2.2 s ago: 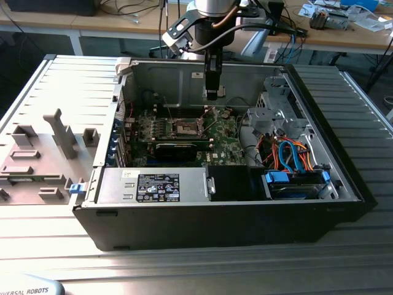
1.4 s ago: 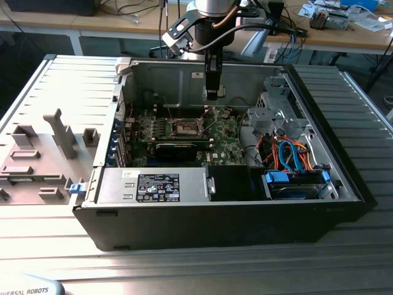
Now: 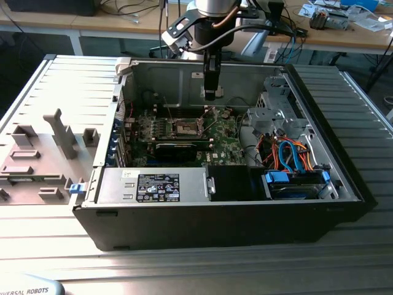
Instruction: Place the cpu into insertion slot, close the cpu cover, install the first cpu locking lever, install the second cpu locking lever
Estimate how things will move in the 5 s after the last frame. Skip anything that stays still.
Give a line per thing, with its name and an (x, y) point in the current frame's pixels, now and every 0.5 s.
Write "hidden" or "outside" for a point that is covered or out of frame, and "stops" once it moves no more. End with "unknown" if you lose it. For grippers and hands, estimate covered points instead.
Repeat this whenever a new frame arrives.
silver square CPU: (212, 92) (208, 92) (207, 92) (207, 92) (207, 93) (207, 93) (206, 94) stops

